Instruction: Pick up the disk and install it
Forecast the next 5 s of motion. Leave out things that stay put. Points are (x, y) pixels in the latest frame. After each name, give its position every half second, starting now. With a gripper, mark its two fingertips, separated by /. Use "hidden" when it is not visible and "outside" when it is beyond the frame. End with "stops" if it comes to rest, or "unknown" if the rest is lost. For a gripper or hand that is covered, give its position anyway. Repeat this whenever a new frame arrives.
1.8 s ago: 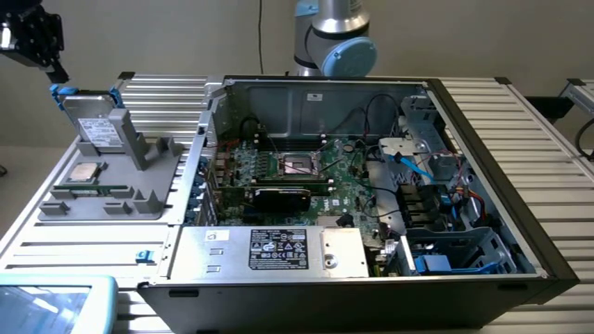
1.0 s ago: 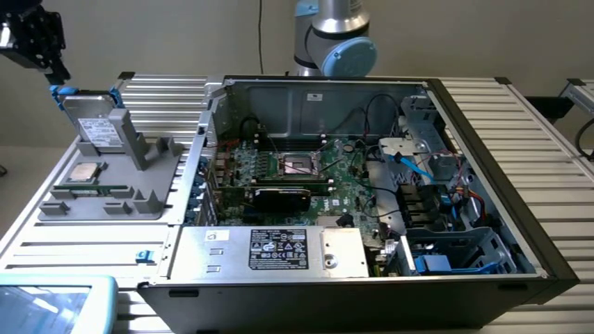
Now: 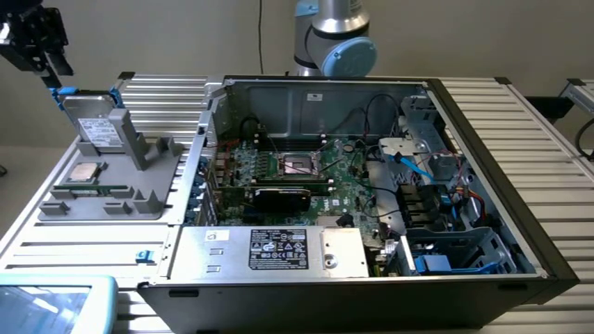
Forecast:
gripper: (50, 89)/(59, 79) (49, 90)/(60, 78) (51, 92)/(61, 80) (54, 96)/(64, 84) (57, 98)/(67, 86) (58, 99)/(68, 87) (59, 100)/(68, 88) (61, 104)/(70, 92) (63, 108)/(72, 96) (65, 112)/(74, 100) (66, 114)/(75, 101)

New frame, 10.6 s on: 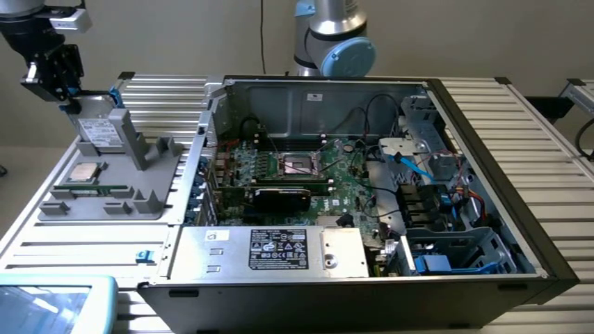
hard disk in blue caddy: (98, 122) (98, 121) (97, 117) (95, 112) (92, 107) (87, 98) (83, 89) (78, 80) (75, 75) (77, 72) (83, 71)
gripper: (69, 115)/(76, 106) (68, 114)/(75, 105) (67, 110)/(73, 101) (64, 105)/(71, 96) (61, 100)/(68, 91) (57, 93)/(64, 85) (51, 83)/(58, 74) (43, 71)/(51, 62) (38, 62)/(46, 54) (38, 62)/(46, 54) (47, 60)/(55, 52)

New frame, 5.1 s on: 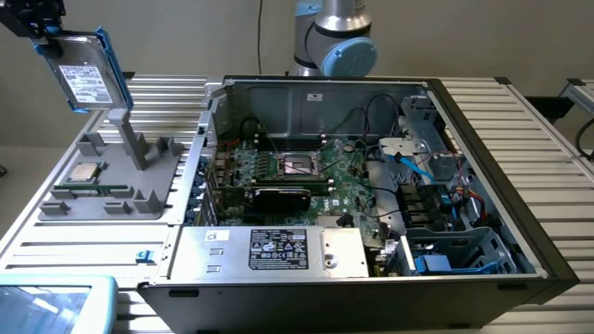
hard disk in blue caddy: (84, 71) (91, 61) (98, 52) (105, 43) (110, 35) (115, 31) (120, 27) (123, 24) (126, 25) (135, 24) (144, 24)
gripper: (48, 59)/(57, 51) (53, 51)/(61, 43) (60, 41)/(68, 33) (69, 30)/(76, 22) (74, 15)/(82, 7) (79, 7)/outside (84, 4)/outside (84, 5)/outside (88, 6)/outside (97, 4)/outside (106, 3)/outside

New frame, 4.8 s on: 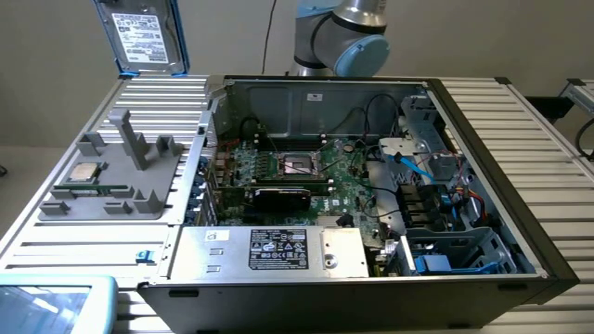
hard disk in blue caddy: (140, 24) (149, 23) (159, 23) (170, 22) (181, 21) (191, 22) (202, 22) (214, 23) (225, 24) (236, 25) (248, 27)
gripper: (102, 3)/outside (112, 1)/outside outside outside outside outside outside outside outside outside outside

